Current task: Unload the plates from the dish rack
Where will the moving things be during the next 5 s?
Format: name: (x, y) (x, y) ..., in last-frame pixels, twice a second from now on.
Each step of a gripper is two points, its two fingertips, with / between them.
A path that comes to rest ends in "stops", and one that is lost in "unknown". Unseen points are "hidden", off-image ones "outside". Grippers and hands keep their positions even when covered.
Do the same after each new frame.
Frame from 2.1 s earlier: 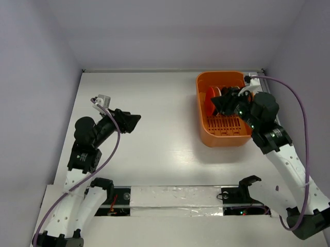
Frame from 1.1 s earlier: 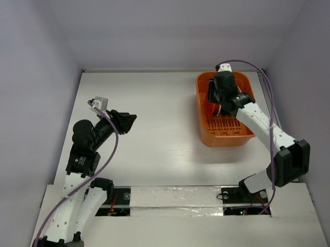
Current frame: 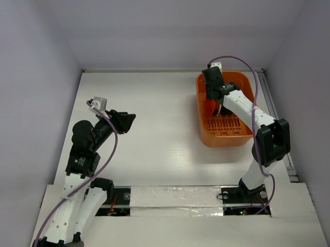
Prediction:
orange plate: (210, 101) (210, 101) (209, 98) (211, 90) (174, 96) (149, 115) (146, 125) stops
left gripper: (128, 113)/(136, 115) (128, 113)/(136, 116) (128, 114)/(136, 117) (127, 114)/(135, 117) (118, 113)/(131, 115) (114, 112)/(130, 114) (118, 112)/(130, 114) (123, 113)/(130, 115) (125, 113)/(132, 115) stops
right gripper: (208, 98)/(214, 99) (209, 98)/(213, 99) (208, 96)/(210, 97) (212, 92)/(214, 93) (183, 93)/(184, 95) (158, 107)/(160, 110) (157, 111)/(160, 115) (190, 97)/(196, 102) (214, 96)/(220, 99) (214, 100)/(219, 101) (215, 99)/(217, 100)

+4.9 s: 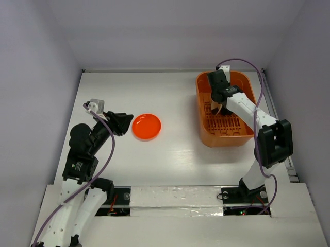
cream plate with dark patch: (217, 100) (215, 96) (200, 75) (144, 118) (144, 121) (146, 126) stops
black plate: (225, 101) (225, 101) (225, 101) (225, 101) (225, 101) (225, 101) (225, 101) (225, 101) (225, 101) (224, 100) (214, 94)
right gripper: (215, 100)/(218, 101) (214, 97)/(217, 98) (212, 88)/(213, 91) (154, 112)/(156, 114) (154, 116)/(155, 118) (152, 120)/(157, 122) (173, 99)/(176, 108) (213, 100)/(219, 103) (222, 100)/(228, 101) (224, 99)/(226, 100) (220, 97)/(222, 98)

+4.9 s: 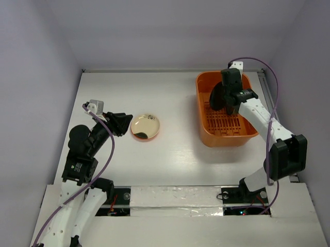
black plate: (219, 96) (194, 89) (160, 107) (144, 124) stops
blue patterned plate: (230, 101) hidden (230, 101) (230, 101) (230, 101) (230, 101) (230, 101) (230, 101) (231, 100) (228, 96) (217, 83)
right gripper: (223, 97)/(226, 98) (206, 94)/(208, 96) (173, 105)/(174, 108) (156, 117)/(157, 119) (153, 118)/(157, 121) (166, 107)/(168, 113) (218, 98)/(223, 102) (227, 98)/(234, 101) (227, 99)/(231, 100) (227, 98)/(229, 99) (221, 94)/(223, 96)

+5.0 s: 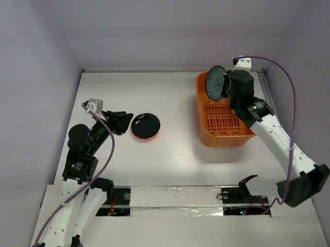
blue patterned plate: (217, 83) (157, 112) (143, 120) (145, 125) stops
cream plate with small floral motifs: (236, 100) (236, 100) (236, 100) (236, 100) (236, 100) (236, 100) (236, 100) (237, 99) (236, 92) (206, 77) (157, 108)
right gripper: (221, 94)/(223, 96) (164, 111)/(166, 113) (150, 116)/(152, 118) (150, 120)/(155, 123) (157, 112)/(161, 118) (203, 103)/(209, 107) (231, 97)/(237, 101) (233, 97)/(236, 99) (232, 93)/(235, 95) (216, 85)/(218, 87) (169, 106)/(171, 108)

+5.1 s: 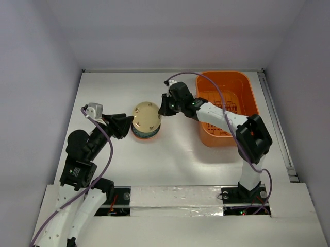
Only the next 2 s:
cream plate with small floral motifs: (147, 117) (144, 120) (146, 124) stops
right gripper: (158, 112)/(160, 114) (154, 114)/(156, 116) (154, 119)/(159, 122) (168, 108)/(175, 115) (199, 97)/(208, 113)

